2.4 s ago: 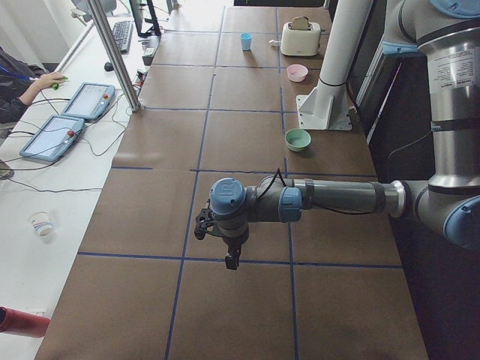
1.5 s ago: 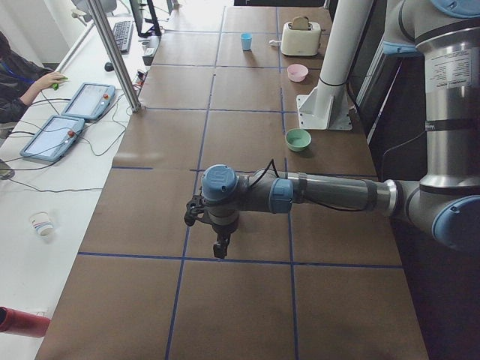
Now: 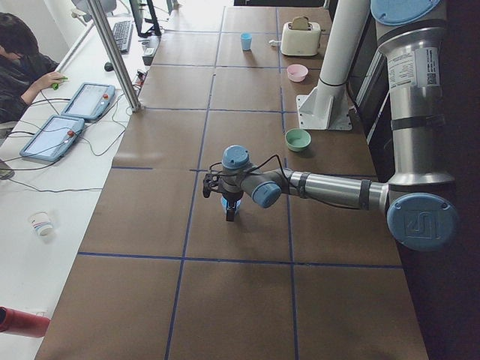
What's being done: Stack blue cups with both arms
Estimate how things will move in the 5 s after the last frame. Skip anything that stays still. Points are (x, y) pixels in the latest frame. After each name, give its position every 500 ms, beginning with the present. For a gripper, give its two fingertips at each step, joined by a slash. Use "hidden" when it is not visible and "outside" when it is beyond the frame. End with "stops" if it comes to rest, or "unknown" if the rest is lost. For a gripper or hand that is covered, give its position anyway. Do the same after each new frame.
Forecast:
light blue cup: (231, 205) (231, 205) (229, 188) (228, 159) (230, 123) (233, 106) (235, 106) stops
robot's left gripper: (231, 220)/(233, 200) (233, 220)/(234, 206) (233, 204)/(233, 203) (224, 162)/(224, 161) (230, 120)/(230, 120) (235, 107)/(235, 107) (240, 109)/(240, 107) (238, 110)/(238, 99) (225, 127)/(230, 113) (211, 192)/(221, 174) (230, 253)/(238, 227)
robot's right gripper: (247, 7)/(246, 1) (248, 7)/(246, 1) (248, 7)/(246, 1) (248, 7)/(247, 1) (249, 7)/(247, 2) (249, 7)/(247, 2) (249, 7)/(247, 2) (249, 8)/(247, 2) (247, 8)/(245, 3) (245, 10)/(243, 4) (241, 17)/(241, 12)

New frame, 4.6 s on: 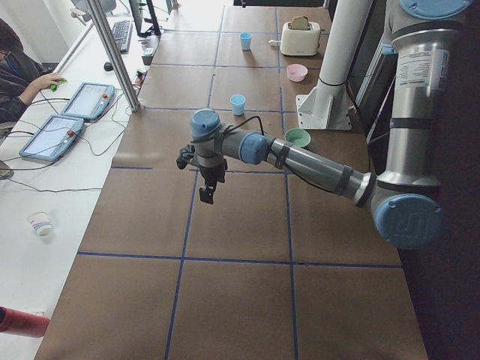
light blue cup: (246, 41) (246, 41) (246, 41) (246, 41) (243, 43) (236, 46) (230, 49) (232, 65) (236, 82) (237, 92) (238, 98)
robot's left gripper: (212, 205)/(223, 185) (232, 256)/(240, 230) stops
robot's right gripper: (244, 10)/(243, 5) (240, 20)/(240, 15) (240, 34)/(240, 29) (246, 39)/(246, 33) (246, 42)/(246, 39) (245, 41)/(245, 41) (232, 48)/(232, 48) (234, 68)/(234, 68) (239, 85)/(240, 84) (240, 89)/(241, 88) (242, 93)/(245, 88)

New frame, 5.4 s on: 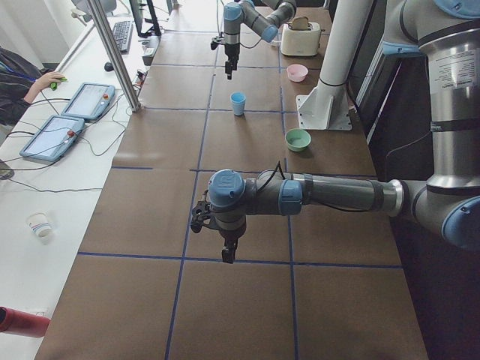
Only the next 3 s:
robot's left gripper: (232, 258)/(238, 231) (234, 262)/(240, 235) (237, 266)/(242, 239) stops
robot's right gripper: (231, 81)/(236, 73) (218, 46)/(219, 39) (232, 16)/(229, 10) (249, 7)/(247, 1) stops

